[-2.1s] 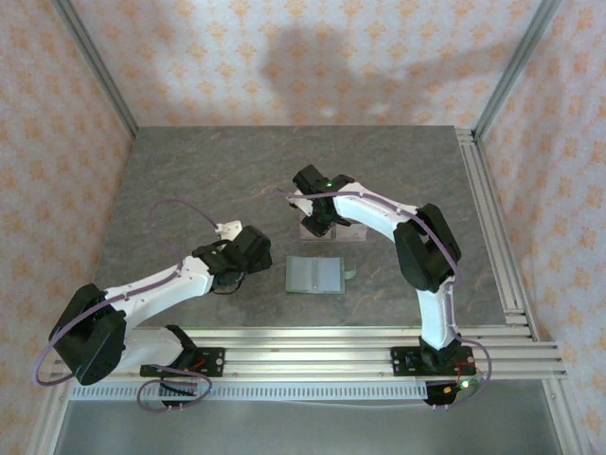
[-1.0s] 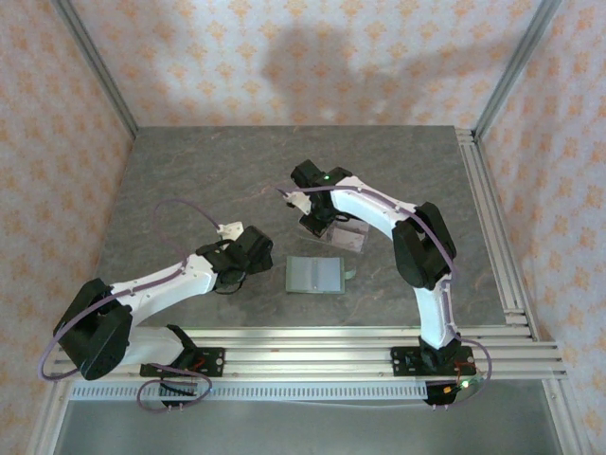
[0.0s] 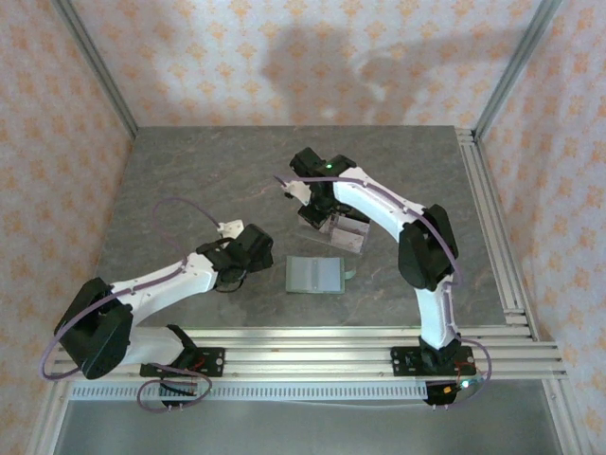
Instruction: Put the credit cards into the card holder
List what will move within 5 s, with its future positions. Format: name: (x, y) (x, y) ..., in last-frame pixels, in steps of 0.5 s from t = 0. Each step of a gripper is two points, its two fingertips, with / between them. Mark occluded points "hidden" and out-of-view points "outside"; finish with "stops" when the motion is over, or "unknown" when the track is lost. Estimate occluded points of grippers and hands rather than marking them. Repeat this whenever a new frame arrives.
pale pink credit card: (317, 222) (323, 232) (329, 247) (327, 263) (322, 266) (320, 267) (318, 268) (318, 269) (318, 271) stops
robot's left gripper: (227, 261)/(261, 252) (230, 258)/(264, 251) (251, 260)/(285, 262) (262, 262)/(296, 269) (260, 262)/(293, 270) (254, 268)/(286, 274) (253, 269)/(286, 274) (253, 269)/(286, 274) (253, 269)/(286, 274) (253, 269)/(286, 274) (246, 266)/(280, 272)
robot's right gripper: (315, 219)/(315, 219) (319, 212)/(319, 212) (339, 251)/(339, 251) (335, 267)/(335, 267) (329, 270)/(329, 270) (329, 274)/(329, 274) (326, 269)/(326, 269) (324, 272)/(324, 272) (325, 275)/(325, 275) stops

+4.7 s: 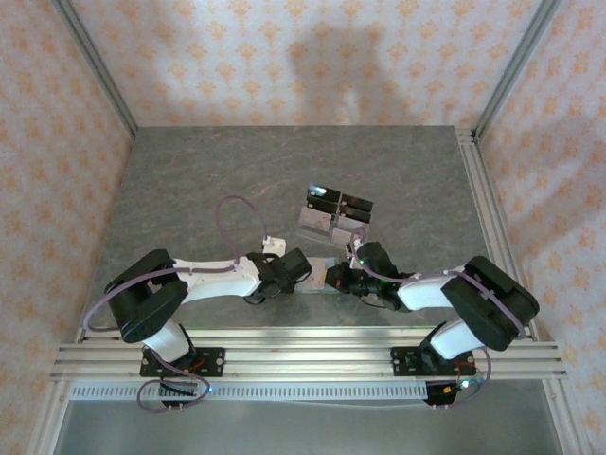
pale pink credit card: (315, 273) (313, 273) (312, 273) (310, 273) (309, 273) (308, 273) (308, 273) (307, 273) (305, 273) (295, 273) (293, 274)
robot's left gripper: (250, 268)/(283, 274) (246, 266)/(279, 272) (245, 266)/(278, 273) (245, 267)/(278, 273) (245, 266)/(278, 271) (237, 261)/(271, 264) (235, 266)/(269, 268) (233, 270)/(266, 271) stops
robot's right gripper: (324, 277)/(324, 277) (323, 278)/(323, 278) (320, 277)/(320, 277) (315, 277)/(315, 277) (314, 271)/(324, 275) (322, 262)/(323, 262) (322, 269)/(322, 269) (321, 270)/(321, 270) (317, 272)/(317, 272) (307, 272)/(307, 272) (306, 272)/(306, 272)

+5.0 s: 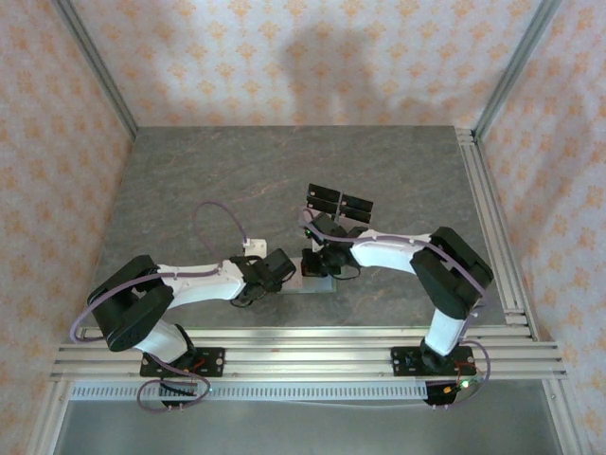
robot's left gripper: (236, 272)/(270, 273) (236, 272)/(270, 273) (236, 273)/(270, 273) (237, 273)/(270, 273) (237, 273)/(271, 273) (226, 275)/(260, 273) (222, 276)/(256, 272) (228, 274)/(261, 271) stops

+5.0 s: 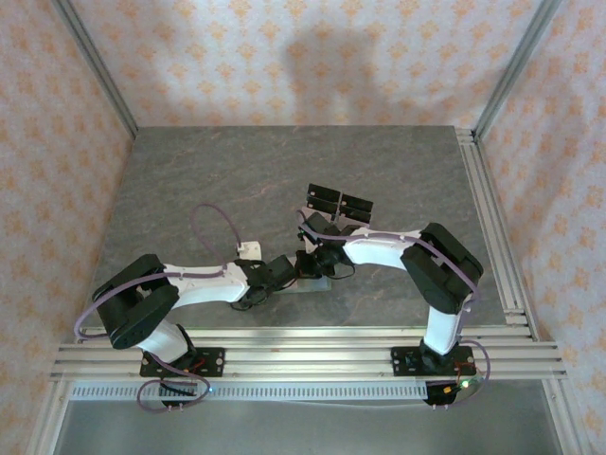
robot's left gripper: (230, 275)/(263, 272) (225, 269)/(259, 266) (233, 267)/(268, 265) (239, 271)/(273, 270) (243, 271)/(276, 270) (243, 272)/(276, 270) (238, 269)/(272, 267) (251, 270)/(286, 271) (256, 273)/(290, 275) (257, 278)/(291, 281) (265, 281)/(298, 286)
robot's right gripper: (299, 276)/(299, 276) (306, 260)/(318, 259) (311, 261)/(325, 259) (311, 265)/(325, 262) (310, 265)/(323, 263) (303, 267)/(315, 266) (299, 267)/(311, 267) (296, 268)/(308, 268) (296, 270)/(308, 270) (293, 269)/(305, 269) (290, 265)/(301, 265)

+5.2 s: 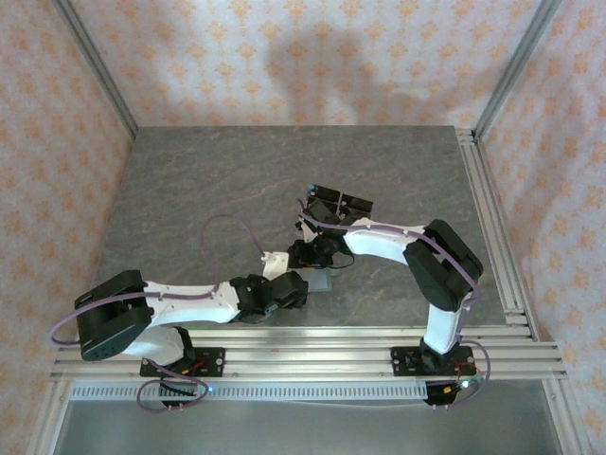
robot's left gripper: (267, 280)/(300, 285) (267, 282)/(300, 287) (267, 281)/(300, 286) (266, 281)/(300, 286) (266, 281)/(300, 286) (266, 281)/(300, 286) (259, 270)/(294, 272) (226, 272)/(260, 267) (233, 274)/(268, 272) (245, 263)/(280, 260) (244, 262)/(278, 259)
robot's right gripper: (290, 265)/(301, 266) (290, 266)/(301, 266) (296, 250)/(309, 251) (304, 264)/(317, 265) (305, 267)/(318, 268) (305, 268)/(317, 269) (294, 266)/(306, 268) (274, 260)/(286, 262) (288, 241)/(300, 243) (338, 233)/(352, 229) (343, 238)/(355, 233)

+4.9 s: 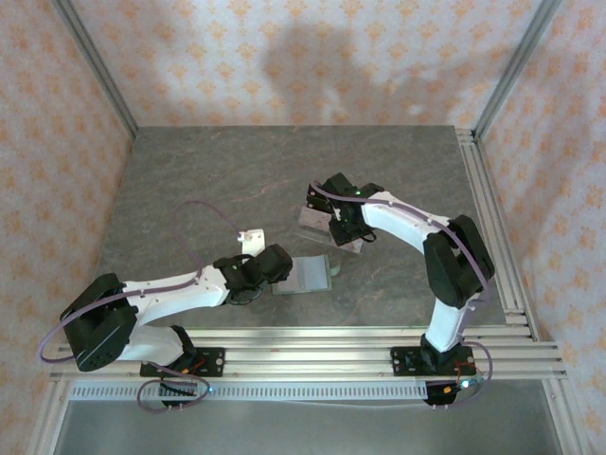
robot's right gripper: (342, 238)/(355, 232) (343, 238)/(352, 234) (338, 242)/(346, 238) (339, 244)/(346, 239) (343, 238)/(350, 234) (351, 232)/(358, 229) (335, 239)/(342, 236) (336, 228)/(345, 223) (341, 233)/(349, 226) (344, 236)/(351, 230) (345, 236)/(348, 233)

